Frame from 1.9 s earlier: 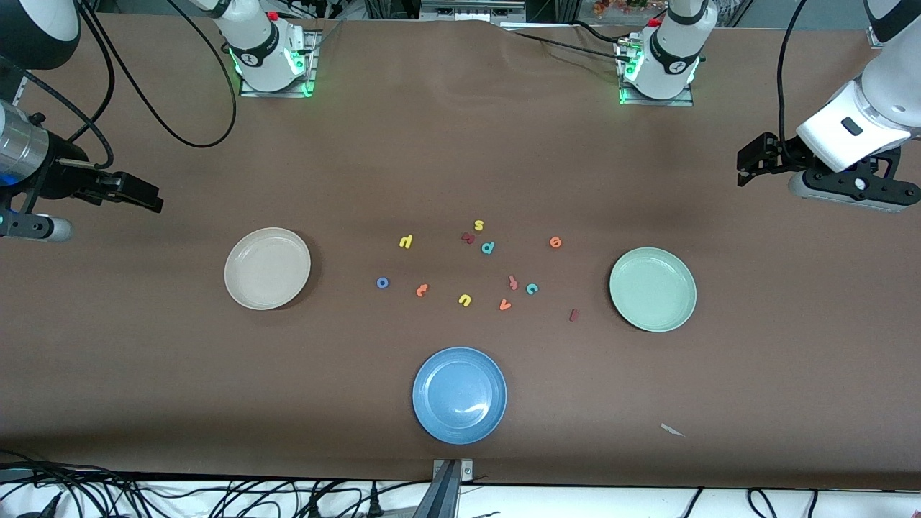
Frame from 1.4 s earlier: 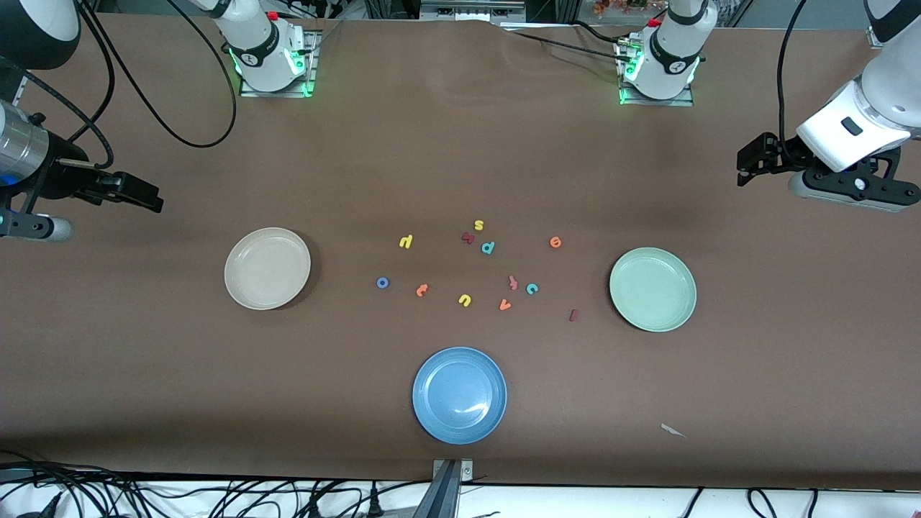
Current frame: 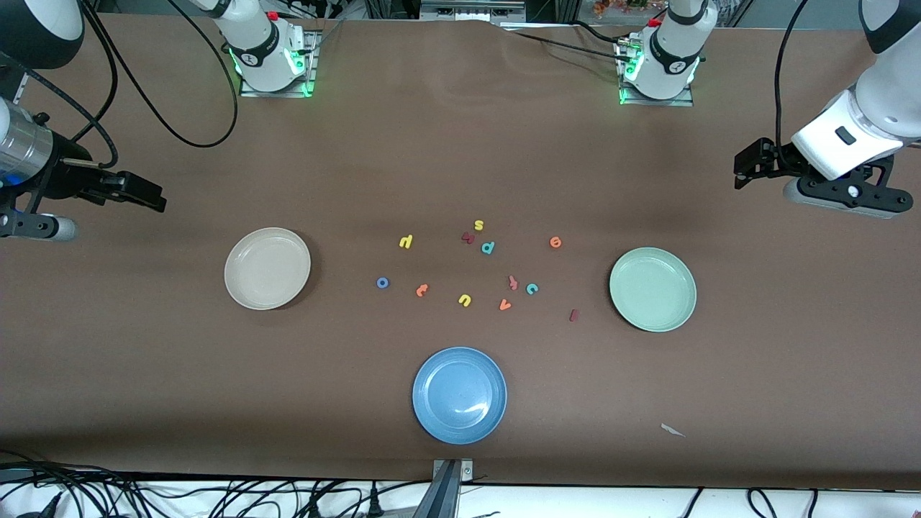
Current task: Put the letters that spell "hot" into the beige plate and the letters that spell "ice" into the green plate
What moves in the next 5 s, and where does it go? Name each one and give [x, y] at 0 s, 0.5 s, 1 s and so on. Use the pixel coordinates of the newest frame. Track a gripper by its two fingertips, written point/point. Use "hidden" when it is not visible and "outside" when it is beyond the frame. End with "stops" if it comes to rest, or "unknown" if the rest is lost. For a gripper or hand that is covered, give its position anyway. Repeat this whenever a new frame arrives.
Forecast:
robot's left gripper: [739, 183]/[796, 194] [737, 184]/[794, 195] [736, 185]/[793, 196] [735, 186]/[792, 198] [733, 188]/[789, 199] [723, 186]/[779, 198] [723, 184]/[779, 196] [714, 181]/[769, 195] [717, 182]/[773, 195] [717, 181]/[773, 195] [669, 198]/[719, 215]

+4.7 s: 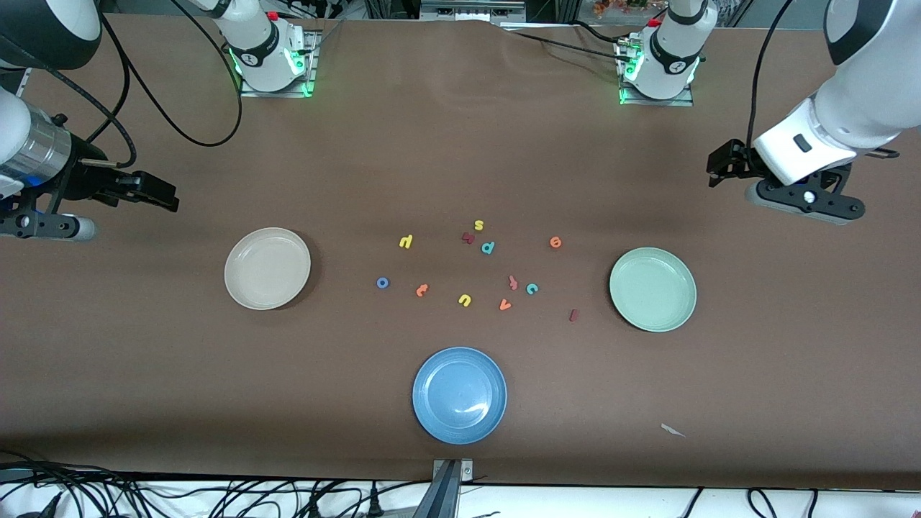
dark red letter i: [573, 314] [573, 314] [573, 314] hidden hidden hidden hidden hidden hidden hidden [649, 299]
robot's left gripper: [713, 181]/[768, 195] [628, 224]/[675, 242] [580, 271]/[620, 290] [560, 297]/[596, 312] [561, 301]/[584, 310] [568, 305]/[581, 310] [572, 310]/[576, 311] [600, 315]/[605, 316] [653, 298]/[657, 299] [626, 284]/[648, 295] [570, 255]/[607, 272]
robot's right gripper: [120, 202]/[174, 206] [118, 202]/[172, 207] [118, 202]/[172, 207] [118, 202]/[172, 207] [118, 202]/[172, 207] [118, 202]/[172, 207] [116, 202]/[171, 207] [162, 206]/[215, 216] [265, 224]/[309, 238] [344, 227]/[379, 246] [377, 224]/[408, 245]

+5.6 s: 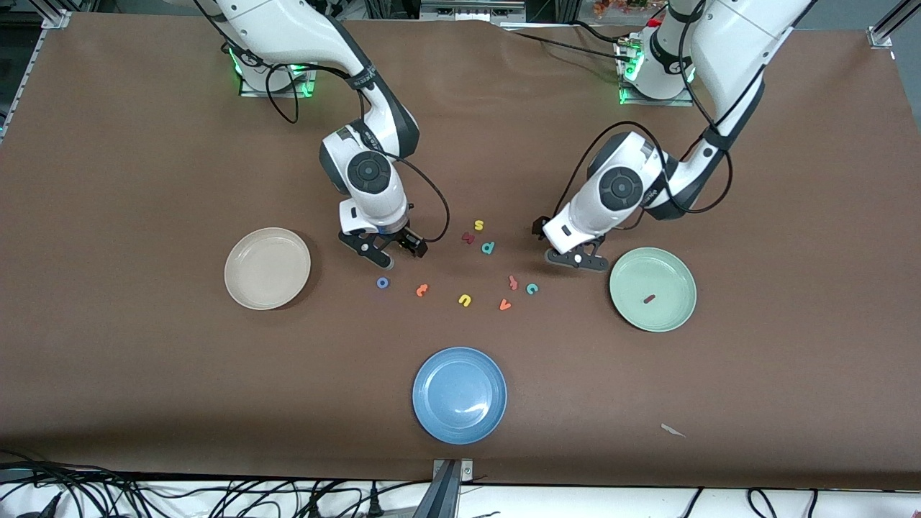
yellow letter h: hidden [406, 242] [406, 242] [404, 245] [380, 253] [327, 265] hidden [276, 276] stops
robot's left gripper: [541, 235]/[577, 242] [541, 234]/[577, 239] [541, 236]/[577, 242] [539, 241]/[570, 246] [542, 243]/[555, 246] [544, 249]/[558, 252] [605, 283]/[619, 286] [620, 284]/[640, 289] [569, 275]/[607, 290] [536, 263]/[570, 285] [522, 265]/[549, 292]
robot's right gripper: [384, 234]/[414, 253] [391, 236]/[417, 252] [400, 239]/[415, 248] [404, 241]/[413, 246] [384, 248]/[393, 252] [304, 262]/[315, 264] [265, 268]/[277, 269] [284, 267]/[321, 273] [328, 270]/[364, 281] [355, 278]/[389, 290] [366, 279]/[393, 289]

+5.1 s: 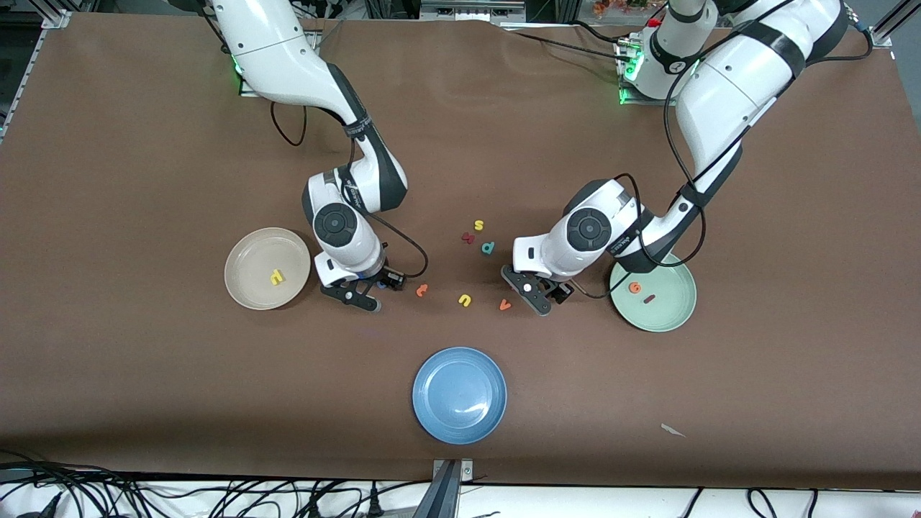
robot's left gripper: [521, 266]/[546, 293] [522, 273]/[541, 296] [529, 285]/[535, 292] [555, 292]/[562, 299] [630, 296]/[638, 303] [675, 276]/[683, 283] [655, 267]/[683, 292] [663, 271]/[702, 299] [672, 239]/[719, 265] [683, 214]/[734, 238] [719, 222]/[777, 237]
robot's right gripper: [370, 278]/[395, 287] [375, 280]/[391, 286] [378, 282]/[388, 285] [371, 283]/[382, 287] [307, 278]/[318, 279] [277, 263]/[288, 263] [287, 259]/[321, 263] [358, 262]/[392, 277] [398, 270]/[428, 289] [405, 275]/[433, 293] [407, 281]/[428, 294]

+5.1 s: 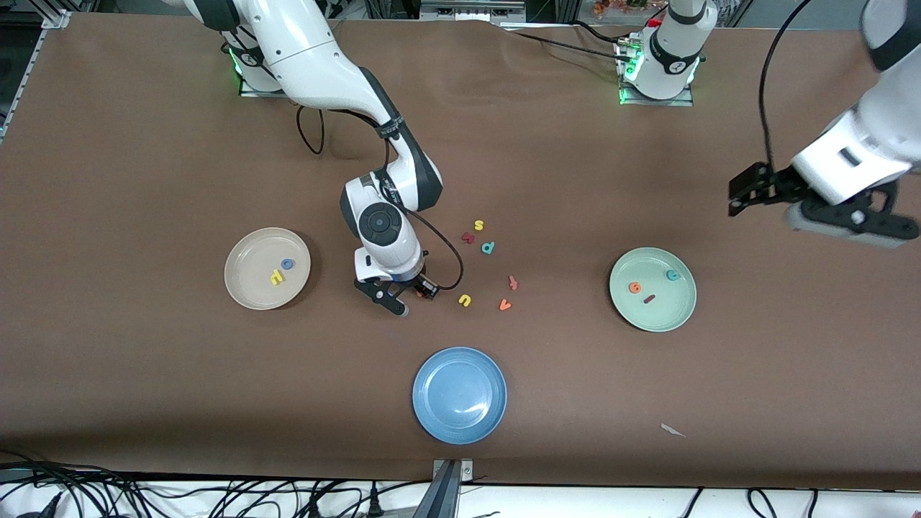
orange letter t: [422, 289] [422, 289] [422, 289] [388, 285] [355, 281] [322, 276] [298, 272] [275, 268] [265, 266] stops
robot's left gripper: [731, 211]/[790, 224] [752, 191]/[812, 200] [758, 200]/[816, 207] stops
robot's right gripper: [408, 282]/[427, 294] [413, 284]/[426, 293] [417, 285]/[425, 290] [418, 285]/[424, 288] [387, 284]/[395, 287] [317, 272]/[325, 273] [264, 263]/[271, 263] [243, 267]/[272, 268] [255, 255]/[295, 260] [255, 245]/[298, 251] [235, 242]/[278, 248]

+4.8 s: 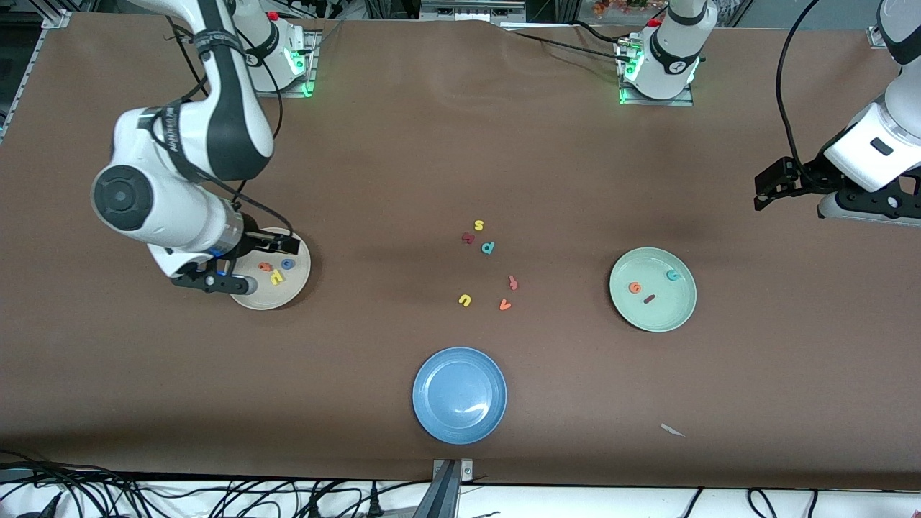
robot's right gripper: [247, 243]/[291, 249] [197, 231]/[241, 239] [167, 214]/[215, 221] [141, 206]/[190, 214] [124, 199]/[174, 207] [118, 191]/[169, 200] [114, 191]/[166, 199] stops

